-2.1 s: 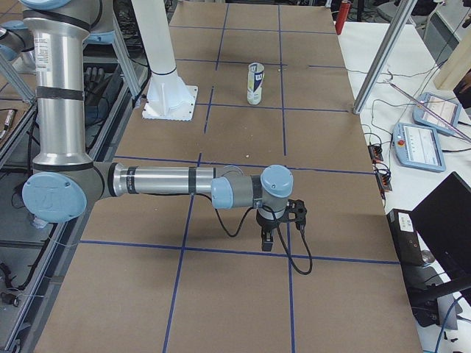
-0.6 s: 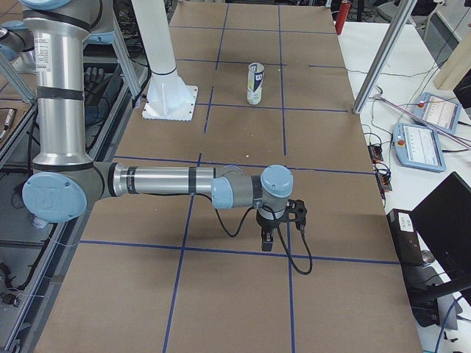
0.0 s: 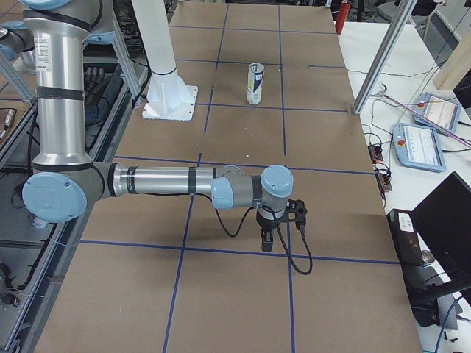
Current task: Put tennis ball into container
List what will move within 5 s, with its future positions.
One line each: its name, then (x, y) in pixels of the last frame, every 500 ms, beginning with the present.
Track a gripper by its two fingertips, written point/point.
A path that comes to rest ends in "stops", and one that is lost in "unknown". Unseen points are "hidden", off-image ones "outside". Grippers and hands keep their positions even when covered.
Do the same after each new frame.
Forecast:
yellow tennis ball: hidden hidden hidden hidden hidden hidden hidden hidden (261, 55) (261, 29) (259, 34)
robot's left gripper: outside (268, 4)/(266, 10) (267, 20)/(266, 27) (262, 42)/(261, 50) (257, 60)/(257, 69) (255, 66)/(254, 75) (257, 69)/(255, 78) (256, 71)/(256, 77) (263, 50)/(262, 56) (260, 23)/(260, 29) (255, 33)/(257, 38)

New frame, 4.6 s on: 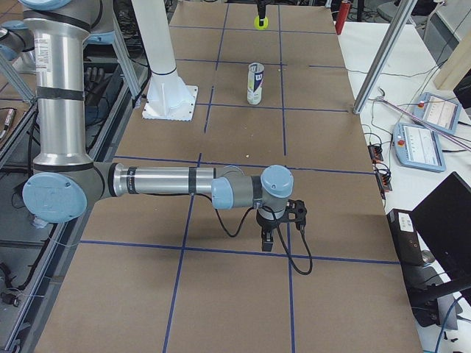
yellow tennis ball: (261, 23) (258, 38) (257, 50) (257, 58) (256, 65) (256, 71) stops
robot's left gripper: (259, 22)/(260, 28) (254, 38)/(256, 44) (254, 50)/(256, 56) (253, 56)/(256, 61) (255, 59)/(257, 64) (255, 55)/(258, 63) (255, 43)/(257, 49) (274, 21)/(273, 28) (282, 10)/(278, 18) outside/(279, 3) outside

